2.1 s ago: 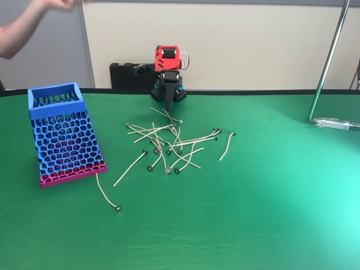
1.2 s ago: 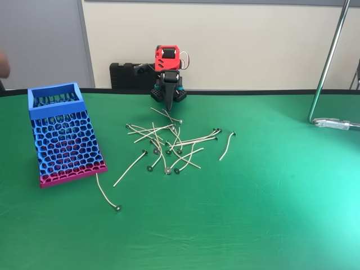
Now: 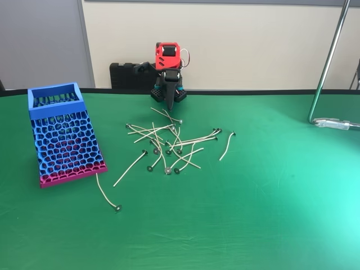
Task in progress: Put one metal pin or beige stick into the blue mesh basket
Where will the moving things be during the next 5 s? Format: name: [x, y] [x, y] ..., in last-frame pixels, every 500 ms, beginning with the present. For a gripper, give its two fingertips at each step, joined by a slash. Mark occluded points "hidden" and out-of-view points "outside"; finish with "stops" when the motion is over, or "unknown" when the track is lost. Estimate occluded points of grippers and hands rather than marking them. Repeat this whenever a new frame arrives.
beige wick with metal tab: [167, 116] [167, 116] [167, 116] [167, 116] [167, 116] [167, 116] [167, 116] [166, 116] [164, 115] [164, 109] [158, 95]
gripper: [170, 112]/[170, 112] [170, 108]/[170, 108] [178, 110]/[178, 110] [179, 113]/[182, 115] [181, 117]/[184, 118] [180, 119]/[184, 120] [179, 120]/[182, 122] [179, 121]/[182, 122] [178, 121]/[178, 121] [177, 118]/[177, 118] [173, 101]/[173, 101]

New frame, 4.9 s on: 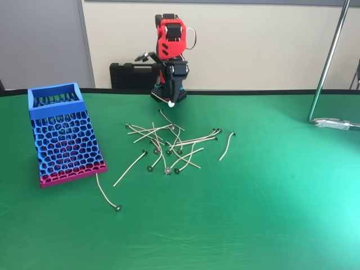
beige wick with metal tab: [162, 100] [141, 76] [113, 55] [72, 40] [43, 54] [45, 59] [53, 76] [61, 72] [60, 84] hidden hidden
gripper: [174, 105]/[174, 105] [154, 79]/[154, 79] [126, 42]/[126, 42] [80, 22]/[80, 22] [44, 36]/[44, 36] [43, 34]/[43, 34] [44, 52]/[44, 52] [48, 46]/[42, 11] [50, 59]/[36, 26] [55, 62]/[38, 31] [99, 45]/[94, 15]

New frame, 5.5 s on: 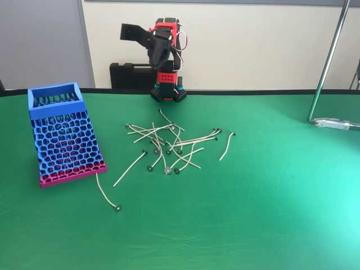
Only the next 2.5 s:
gripper: [150, 65]/[151, 59] [167, 81]/[167, 81] [169, 105]/[169, 105] [167, 113]/[167, 113] stops

